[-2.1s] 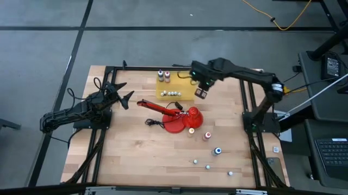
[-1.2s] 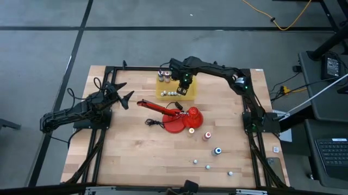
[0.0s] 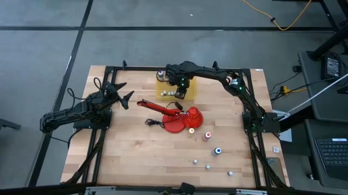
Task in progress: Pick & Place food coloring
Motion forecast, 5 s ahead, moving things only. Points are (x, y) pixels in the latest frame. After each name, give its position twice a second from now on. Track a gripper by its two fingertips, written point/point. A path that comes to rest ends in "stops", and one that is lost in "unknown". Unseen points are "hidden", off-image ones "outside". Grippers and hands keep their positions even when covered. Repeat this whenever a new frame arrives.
robot's right gripper: (182, 93)/(183, 90) (184, 86)/(185, 81) (206, 108)/(211, 98) (235, 135)/(240, 125) (236, 161)/(242, 151) (229, 178)/(235, 169) (226, 177)/(232, 168) (228, 175)/(231, 171) (231, 173)/(232, 170) (228, 160)/(229, 157) (202, 122)/(203, 119)

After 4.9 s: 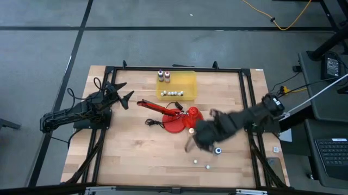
robot's right gripper: (205, 132)/(206, 129) (187, 86)/(188, 83) (185, 80)/(186, 78) (188, 88)/(188, 86) (188, 94)/(189, 92) (186, 95)/(187, 92) (186, 94)/(186, 91) (182, 89)/(184, 83) (192, 96)/(197, 88) (195, 121)/(201, 115) (201, 156)/(207, 149)

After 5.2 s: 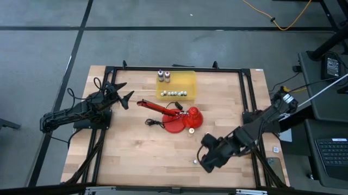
robot's right gripper: (201, 162)/(207, 155) (200, 173)/(205, 166) (202, 173)/(207, 166) (205, 170)/(210, 164) (205, 170)/(209, 164) (206, 169)/(208, 166) (206, 168)/(208, 166) (204, 155)/(205, 153) (191, 123)/(192, 121) (188, 88)/(189, 86) (189, 83)/(190, 82)

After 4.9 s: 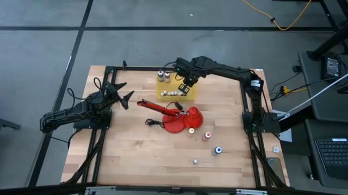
robot's right gripper: (188, 83)/(189, 82) (190, 88)/(191, 87) (190, 93)/(191, 92) (188, 94)/(191, 90) (188, 88)/(192, 83) (184, 97)/(189, 88) (182, 125)/(184, 114) (191, 150)/(193, 139) (193, 159)/(196, 149) (195, 163)/(198, 153) (194, 165)/(196, 155)

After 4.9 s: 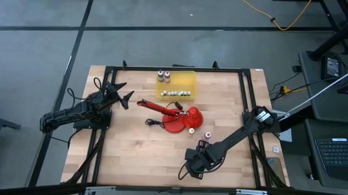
robot's right gripper: (193, 165)/(196, 155) (194, 166)/(197, 156) (195, 164)/(196, 158) (196, 162)/(196, 159) (194, 154)/(194, 152) (184, 125)/(185, 122) (183, 92)/(184, 90) (184, 80)/(185, 78) (188, 83)/(189, 81) (190, 88)/(191, 86) (192, 91)/(193, 89)

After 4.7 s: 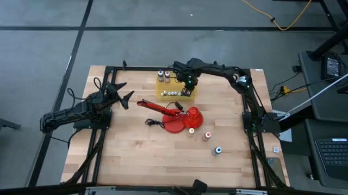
robot's right gripper: (191, 89)/(192, 88) (192, 91)/(193, 88) (192, 91)/(194, 88) (187, 87)/(189, 83) (193, 96)/(198, 88) (207, 122)/(213, 116) (212, 141)/(218, 136) (213, 148)/(219, 143) (213, 152)/(219, 147) (215, 151)/(218, 148) (217, 151)/(220, 147)

